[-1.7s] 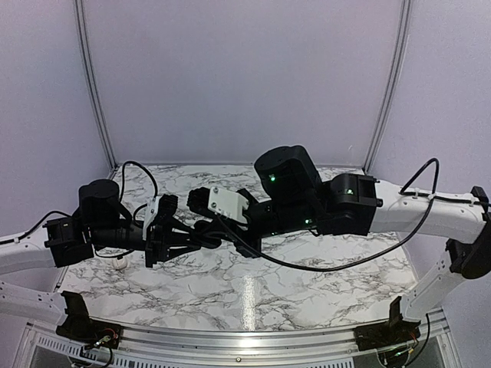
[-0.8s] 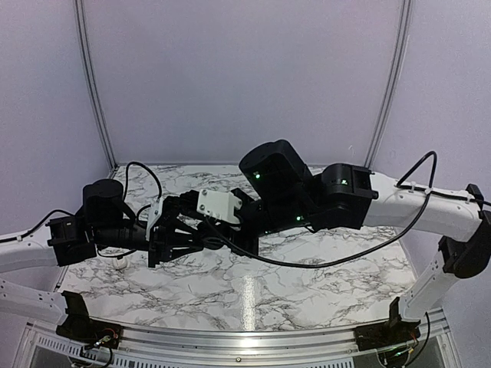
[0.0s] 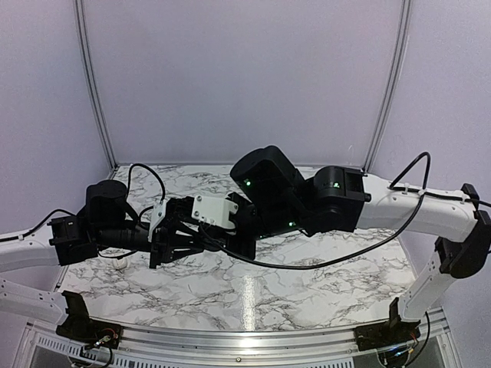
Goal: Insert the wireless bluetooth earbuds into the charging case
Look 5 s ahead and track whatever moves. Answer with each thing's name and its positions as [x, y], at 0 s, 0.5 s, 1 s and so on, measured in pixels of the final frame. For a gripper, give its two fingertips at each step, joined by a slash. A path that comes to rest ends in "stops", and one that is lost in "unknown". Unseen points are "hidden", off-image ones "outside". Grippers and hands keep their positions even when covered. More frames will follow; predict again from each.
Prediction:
black charging case: [212, 238] [210, 235] [209, 233] [208, 232] [207, 231] [207, 231] [207, 231] [207, 231] [205, 233] [210, 224] [203, 209]
robot's left gripper: [202, 239]/[203, 249] [200, 236]/[201, 246] [200, 234]/[200, 244] [199, 234]/[199, 245] [199, 232]/[199, 242] [199, 232]/[199, 243] [199, 232]/[199, 243] [199, 232]/[199, 243] [199, 232]/[199, 243] [207, 226]/[209, 234] [194, 202]/[199, 202]
robot's right gripper: [205, 238]/[205, 235] [204, 234]/[204, 233] [203, 233]/[203, 231] [202, 238]/[203, 231] [207, 238]/[209, 219] [206, 237]/[212, 209] [206, 231]/[212, 208] [206, 234]/[210, 212] [208, 245]/[208, 228] [223, 227]/[226, 207] [268, 188]/[288, 167]

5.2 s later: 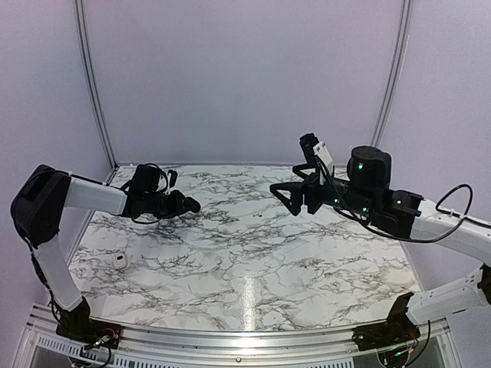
black charging case: [192, 205] [185, 209] [181, 212] [180, 212] [180, 212] [180, 212] [180, 212] [180, 212] [180, 212] hidden hidden
white charging case: [120, 261] [120, 261] [120, 261] [120, 261] [120, 261] [120, 261] [120, 261] [120, 261] hidden [195, 228] [210, 231]
robot's left gripper: [186, 208]/[191, 207] [179, 212]/[184, 209] [151, 208]/[172, 197] [101, 209]/[124, 191] [95, 243]/[119, 226] [99, 252]/[123, 239] [104, 259]/[124, 250] [111, 263]/[129, 255] [115, 262]/[128, 257] [164, 231]/[179, 234] [205, 219]/[218, 234]
robot's right gripper: [272, 187]/[293, 170] [272, 185]/[292, 166] [269, 189]/[288, 169] [265, 196]/[284, 175] [260, 203]/[277, 183] [259, 204]/[275, 183] [259, 203]/[275, 183] [259, 203]/[275, 183] [259, 202]/[275, 184] [263, 192]/[276, 183] [250, 207]/[258, 202]

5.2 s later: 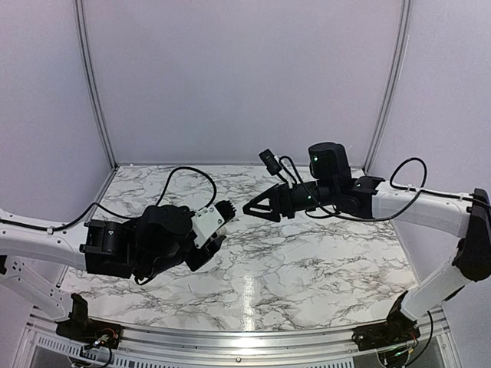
white charging case: [219, 232] hidden hidden hidden hidden [225, 217] [231, 217] [230, 224] [229, 223] [232, 203] [227, 193]
robot's left gripper: [210, 220]/[222, 237] [214, 218]/[226, 236] [214, 217]/[227, 235] [213, 215]/[226, 233] [207, 206]/[230, 236] [185, 194]/[213, 225] [201, 202]/[223, 229] [202, 202]/[223, 224] [187, 189]/[210, 207] [185, 191]/[200, 218] [205, 192]/[211, 215]
robot's right gripper: [244, 211]/[250, 205] [231, 226]/[236, 221] [223, 228]/[225, 225] [219, 229]/[220, 227] [218, 228]/[219, 226] [236, 210]/[237, 206] [234, 227]/[233, 221] [234, 231]/[233, 225] [235, 237]/[233, 230] [239, 209]/[237, 201] [230, 198]/[228, 190]

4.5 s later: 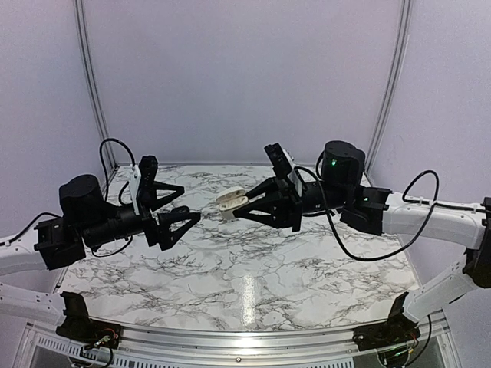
white charging case: [232, 203] [227, 193] [222, 185] [223, 180] [223, 177] [224, 177] [223, 178] [222, 181] [218, 201] [221, 216] [220, 222]
robot's left gripper: [183, 190]/[199, 216] [204, 193]/[210, 217] [214, 189]/[218, 207] [217, 185]/[220, 199] [219, 184]/[222, 196] [219, 184]/[221, 192] [221, 184]/[224, 194] [220, 186]/[223, 194] [214, 208]/[216, 217] [218, 223]/[220, 233] [216, 224]/[219, 234]
robot's right gripper: [239, 211]/[237, 204] [231, 198]/[229, 190] [227, 194]/[225, 187] [227, 190]/[225, 183] [227, 189]/[225, 181] [228, 190]/[226, 182] [227, 189]/[225, 181] [227, 191]/[225, 182] [232, 207]/[229, 188] [228, 207]/[228, 193] [231, 211]/[229, 195]

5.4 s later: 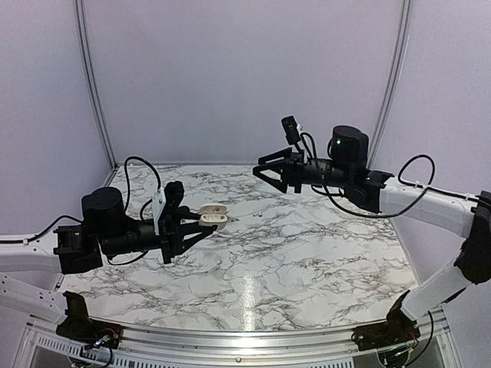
white charging case: [213, 217] [213, 216] [209, 223] [207, 226] [207, 226] [206, 225] [206, 225] [206, 225] [206, 224] [205, 228] [205, 238]
robot's left gripper: [208, 221]/[212, 230] [207, 219]/[211, 228] [204, 228]/[207, 237] [202, 232]/[204, 242] [201, 231]/[204, 241] [201, 229]/[204, 239] [201, 228]/[204, 238] [201, 228]/[204, 237] [200, 228]/[204, 237] [200, 227]/[203, 236] [198, 240]/[201, 248]
robot's right gripper: [254, 172]/[259, 163] [263, 195]/[271, 192] [260, 208]/[268, 206] [261, 207]/[267, 205] [260, 213]/[265, 212] [259, 214]/[261, 214] [255, 215]/[262, 213] [255, 216]/[262, 211] [254, 217]/[258, 213] [249, 225]/[251, 222] [247, 227]/[249, 223]

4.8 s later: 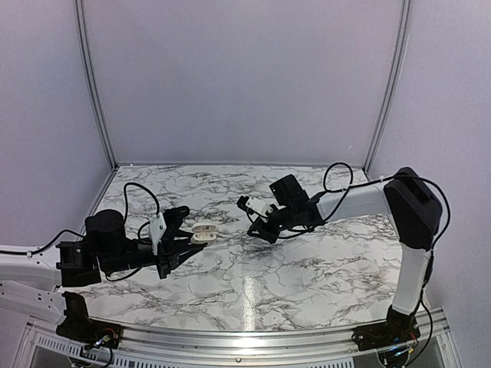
white charging case: [204, 235] [206, 244] [213, 254] [222, 263] [224, 268] [224, 269] [225, 270] [225, 272] [225, 267] [223, 257] [220, 250]
white earbud: hidden hidden hidden hidden hidden hidden [222, 269] [221, 271] hidden [217, 255] [215, 249]
robot's left gripper: [198, 238]/[202, 246] [198, 244]/[202, 252] [209, 256]/[211, 265] [218, 268]/[218, 276] [220, 272]/[221, 280] [221, 274]/[221, 282] [221, 274]/[222, 282] [222, 275]/[222, 283] [221, 270]/[221, 278] [219, 260]/[219, 268] [215, 254]/[217, 262]
robot's right gripper: [249, 233]/[251, 230] [248, 221]/[250, 215] [246, 252]/[247, 244] [240, 261]/[240, 253] [237, 266]/[237, 258] [233, 268]/[232, 260] [230, 270]/[229, 263] [227, 275]/[226, 268] [222, 282]/[218, 265] [224, 252]/[230, 217] [279, 187]/[299, 173]

